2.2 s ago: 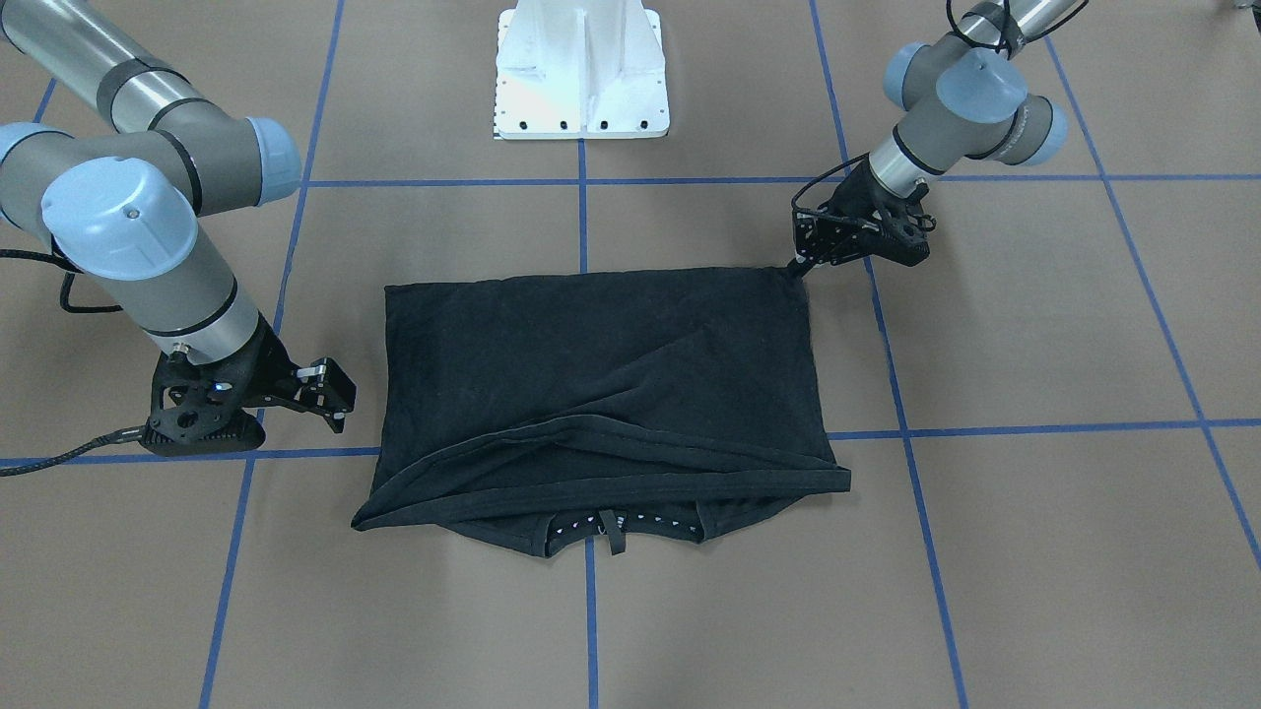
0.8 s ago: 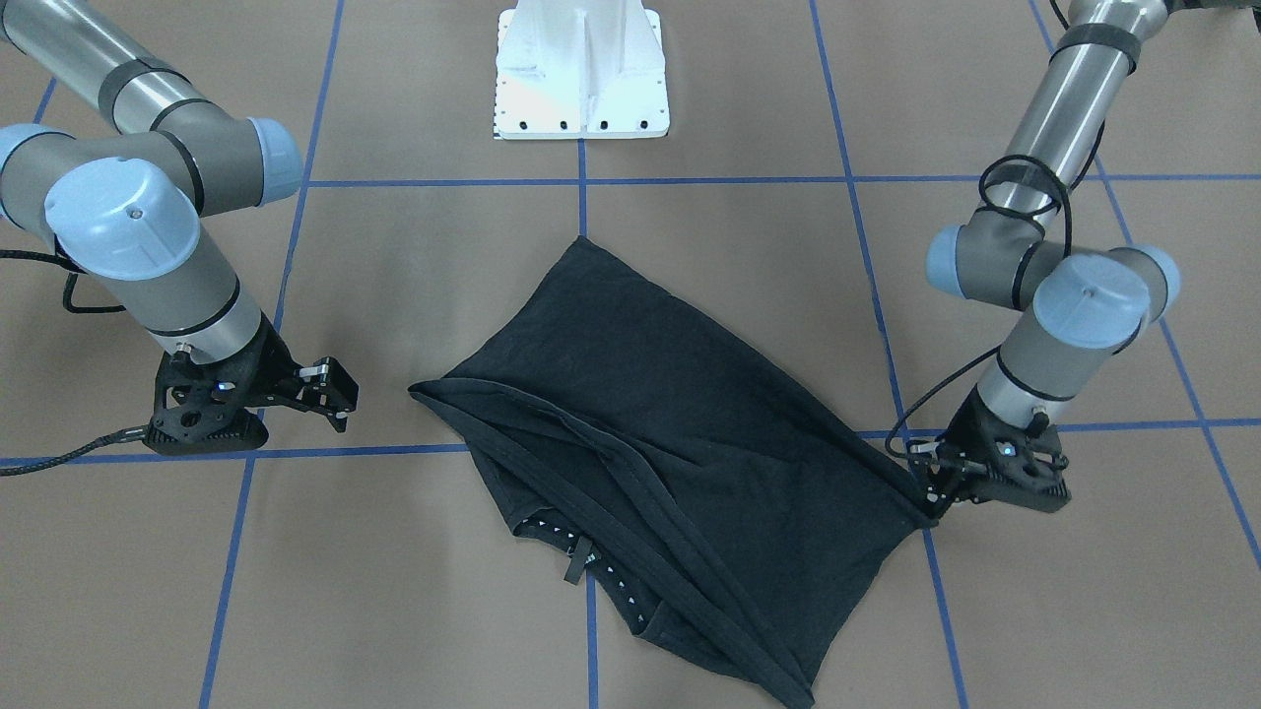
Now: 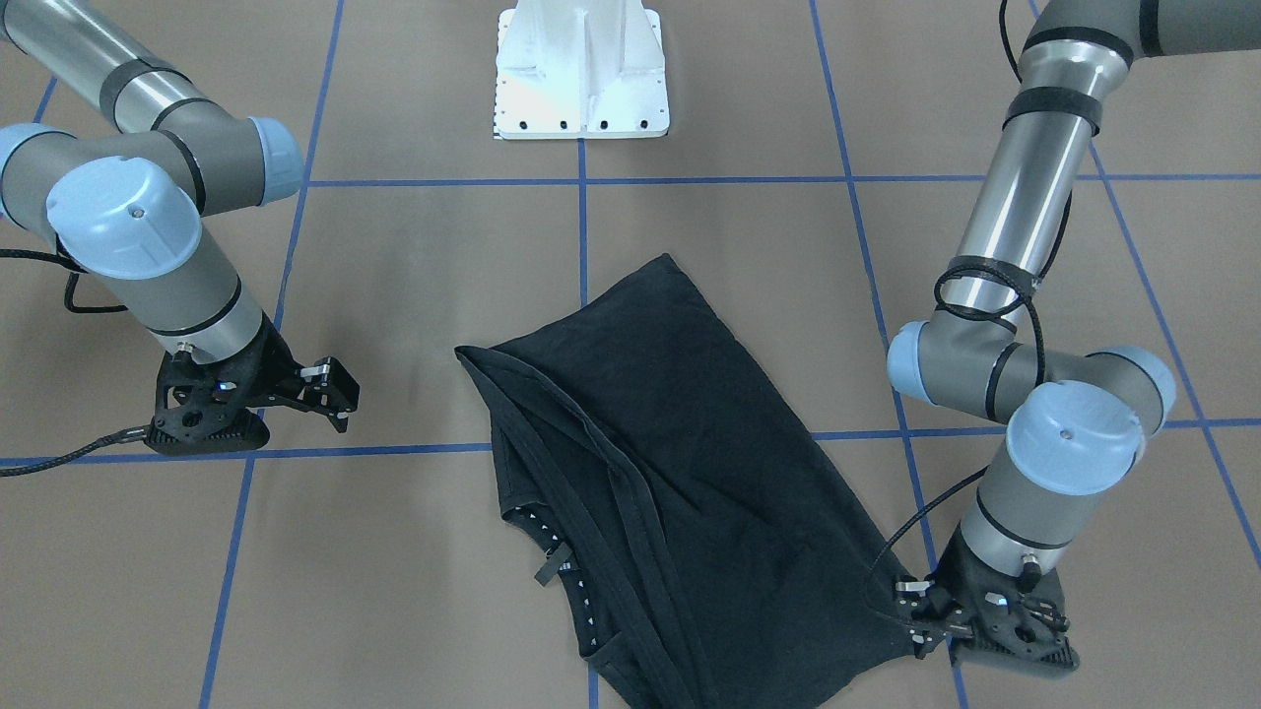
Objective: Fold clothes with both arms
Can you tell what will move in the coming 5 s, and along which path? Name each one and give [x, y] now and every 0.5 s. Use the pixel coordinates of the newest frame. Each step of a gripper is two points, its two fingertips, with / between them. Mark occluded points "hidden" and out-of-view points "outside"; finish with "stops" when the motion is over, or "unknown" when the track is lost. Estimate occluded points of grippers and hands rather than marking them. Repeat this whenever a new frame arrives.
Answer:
black T-shirt: [688, 504] [688, 504] [688, 504] [688, 504] [688, 504] [688, 504] [688, 504] [688, 504] [661, 468] [629, 423] [615, 401]
robot's left gripper: [949, 658]/[921, 652] [1036, 634]/[949, 600] [1042, 575]/[960, 544] [1042, 556]/[963, 530] [1030, 547]/[953, 522] [1020, 539]/[945, 515] stops
robot's right gripper: [342, 426]/[258, 433] [359, 427]/[277, 434] [448, 457]/[373, 462] [518, 445]/[448, 443] [540, 427]/[477, 423] [534, 425]/[481, 422] [522, 427]/[490, 426] [506, 428]/[504, 428] [510, 370]/[509, 370] [514, 266]/[513, 266] [502, 242]/[496, 243]

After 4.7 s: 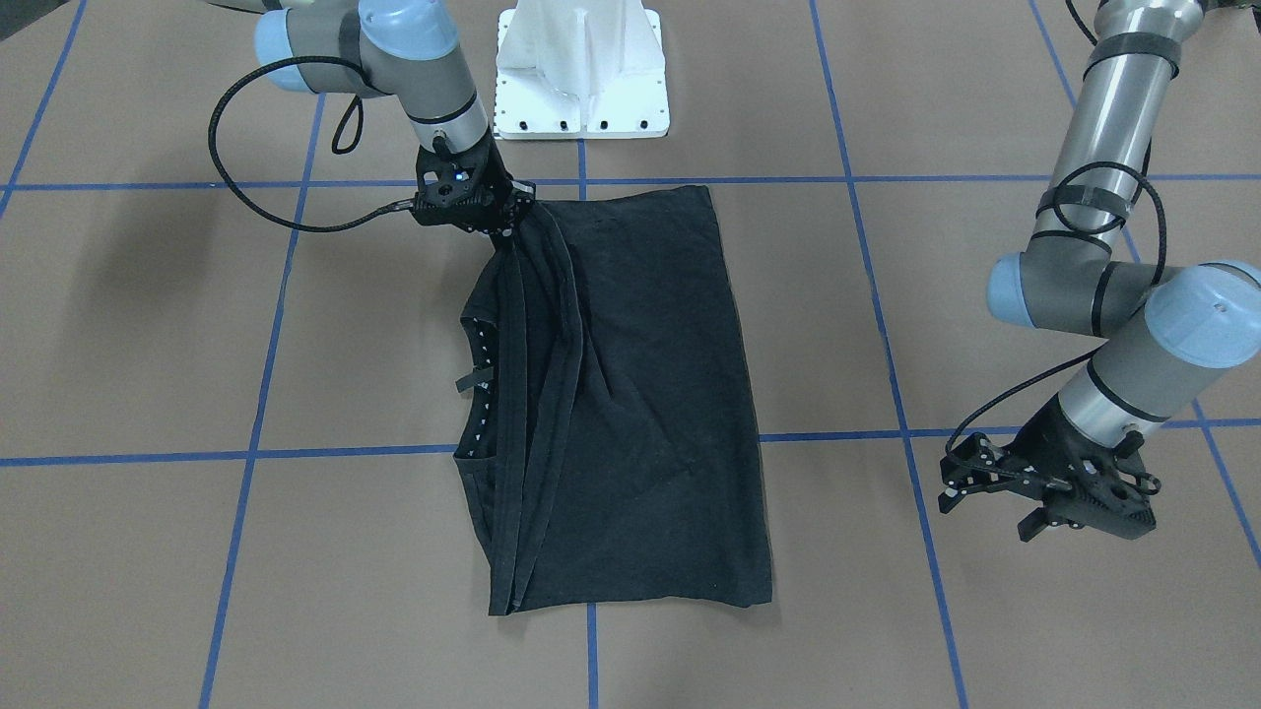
robot's right gripper: [504, 249]/[503, 249] [509, 243]/[490, 245] [563, 242]/[503, 249] [559, 245]/[525, 249] [549, 236]/[523, 239] [547, 220]/[524, 223] [543, 218]/[527, 220] [547, 216]/[524, 219] [535, 219]/[535, 219] [528, 221]/[528, 221] [468, 210]/[468, 210]

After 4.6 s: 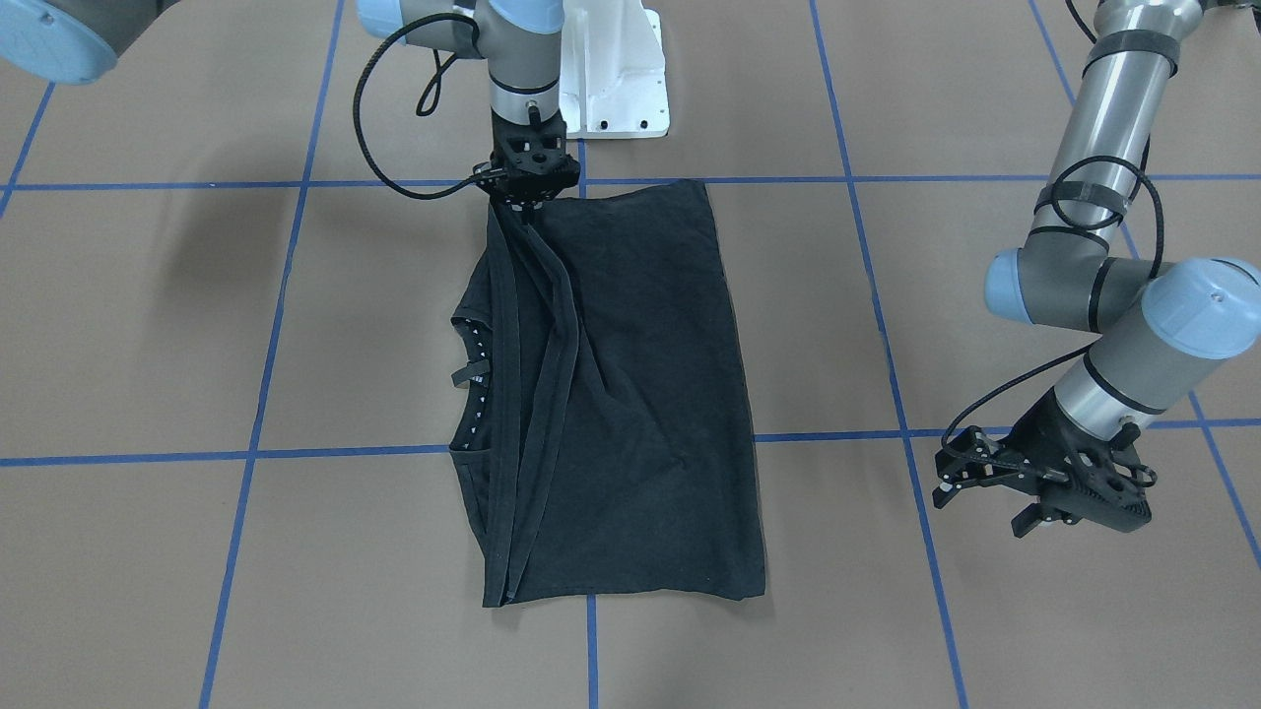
robot's left gripper: [1010, 531]/[937, 504] [1010, 531]/[936, 503] [1009, 531]/[935, 503] [967, 513]/[897, 490] [833, 382]/[775, 361] [738, 255]/[688, 239] [706, 202]/[664, 196] [699, 198]/[662, 196] [684, 198]/[662, 197] [674, 197]/[671, 197] [672, 195]/[672, 195]
robot's right gripper: [523, 221]/[523, 221] [462, 208]/[462, 208] [462, 202]/[452, 203] [476, 217]/[422, 218] [475, 231]/[406, 232] [463, 235]/[397, 237] [464, 234]/[398, 236] [465, 232]/[398, 235] [465, 231]/[398, 234] [463, 235]/[396, 237] [472, 250]/[407, 247]

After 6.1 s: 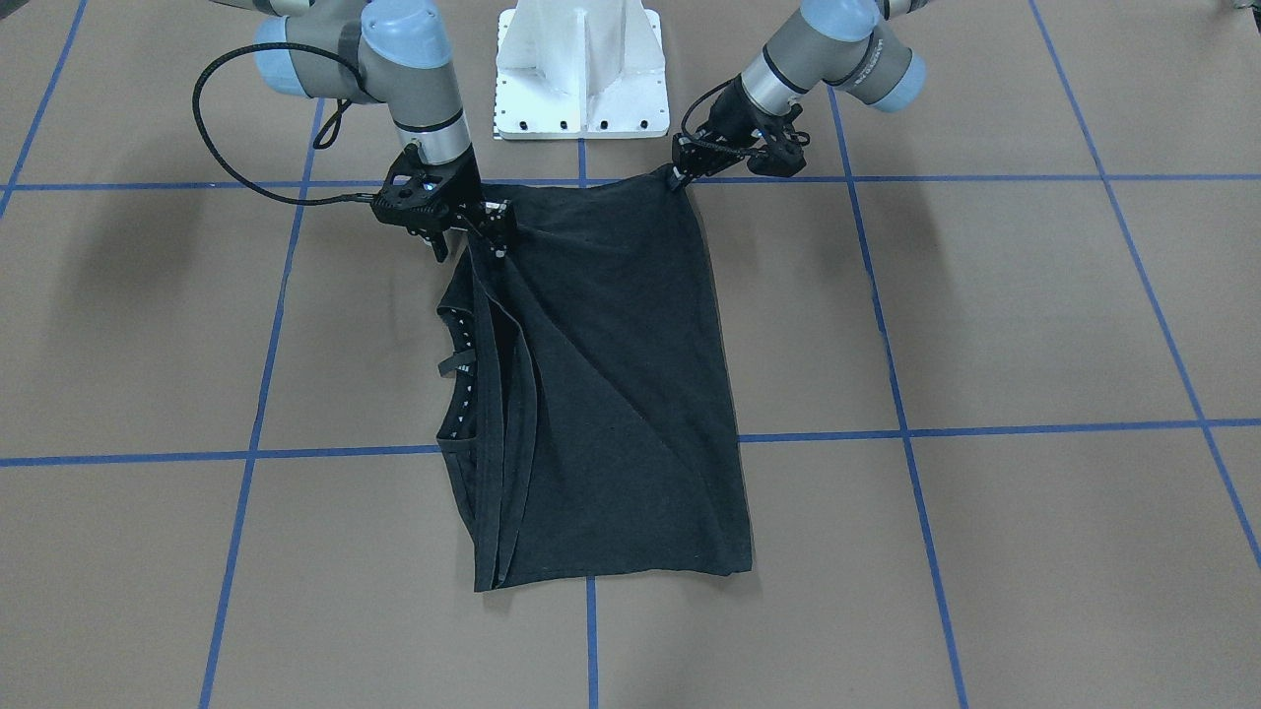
black T-shirt: [597, 384] [597, 384] [597, 384] [597, 384] [597, 384] [597, 383] [596, 373] [592, 328] [587, 282] [582, 249] [575, 281]
robot's left gripper: [670, 192]/[670, 192] [670, 191]/[670, 191] [669, 190]/[669, 190] [668, 189]/[668, 188] [668, 188]/[668, 188] [669, 188]/[668, 188] [670, 189]/[669, 189] [672, 174]/[672, 174] [687, 101]/[686, 101] [683, 65]/[682, 65] [657, 133]/[656, 133]
robot's right gripper: [497, 268]/[444, 260] [492, 266]/[455, 260] [492, 264]/[453, 258] [488, 264]/[457, 260] [487, 265]/[456, 260] [483, 266]/[460, 263] [475, 263]/[473, 263] [486, 237]/[484, 236] [488, 154]/[485, 154] [476, 127]/[473, 128] [464, 186]/[462, 186]

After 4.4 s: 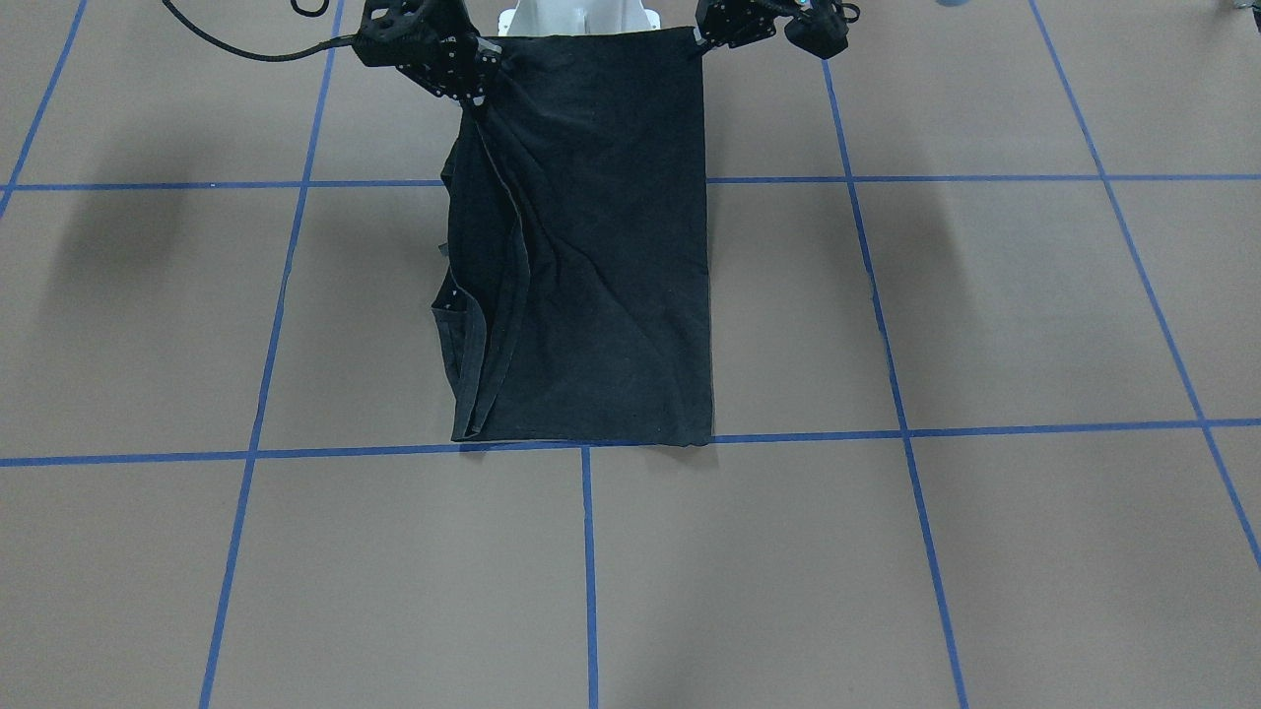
black T-shirt: [583, 244] [576, 276] [574, 304] [572, 332] [573, 352] [574, 363] stops
robot's left gripper: [684, 61]/[684, 60] [659, 119]/[658, 119] [673, 203]/[672, 203] [683, 279]/[682, 279] [688, 352]/[687, 352] [706, 399]/[705, 399] [750, 411]/[691, 411] [783, 411]/[711, 402] [790, 409]/[718, 400] [792, 402]/[721, 391] [790, 397]/[719, 386]
robot's right gripper: [479, 123]/[476, 123] [463, 175]/[461, 175] [461, 238]/[458, 238] [458, 285]/[456, 284] [464, 328]/[462, 328] [466, 377]/[463, 376] [477, 414]/[427, 402] [527, 331]/[451, 320] [581, 269]/[515, 261] [560, 303]/[547, 302] [533, 381]/[533, 381]

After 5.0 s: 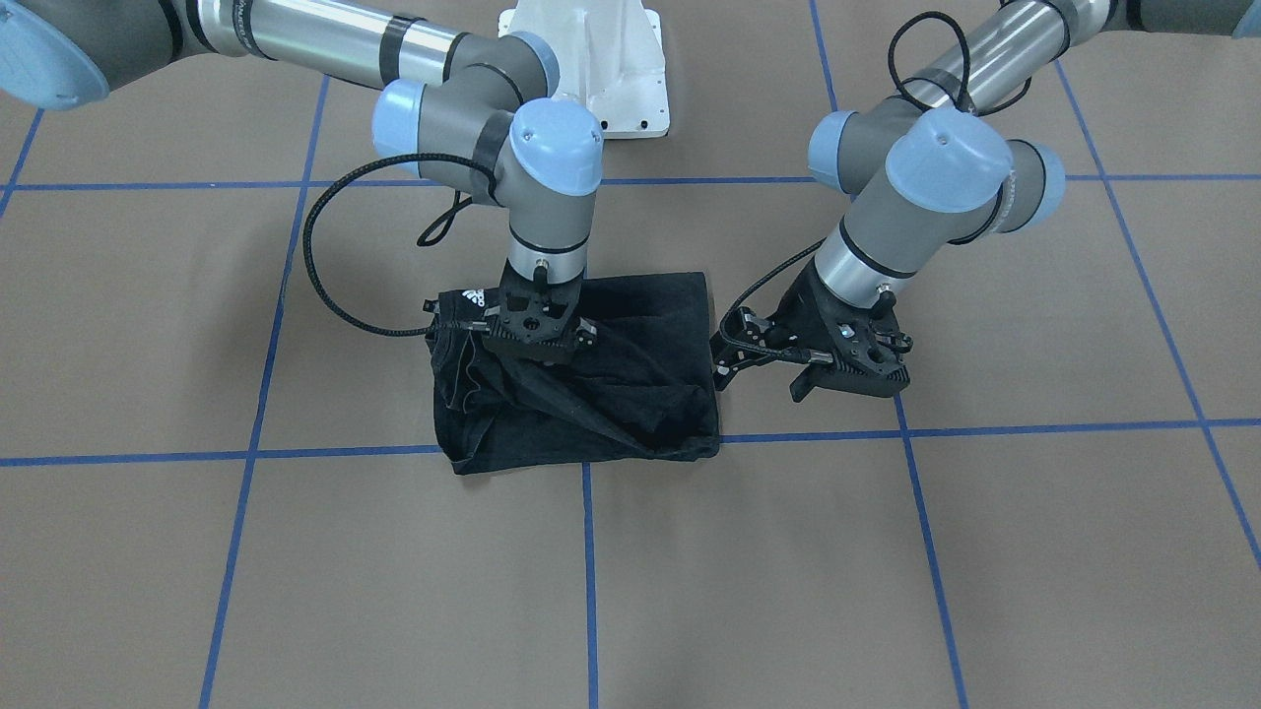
robot's left gripper: [790, 398]/[719, 387] [789, 395]/[718, 384] [796, 396]/[725, 384] [897, 404]/[822, 386] [1127, 399]/[1036, 372] outside/[1213, 325] outside outside outside outside outside
robot's right gripper: [534, 374]/[534, 374] [482, 476]/[482, 476] [452, 494]/[440, 493] [374, 457]/[294, 459] [157, 385]/[61, 399] outside outside outside stops

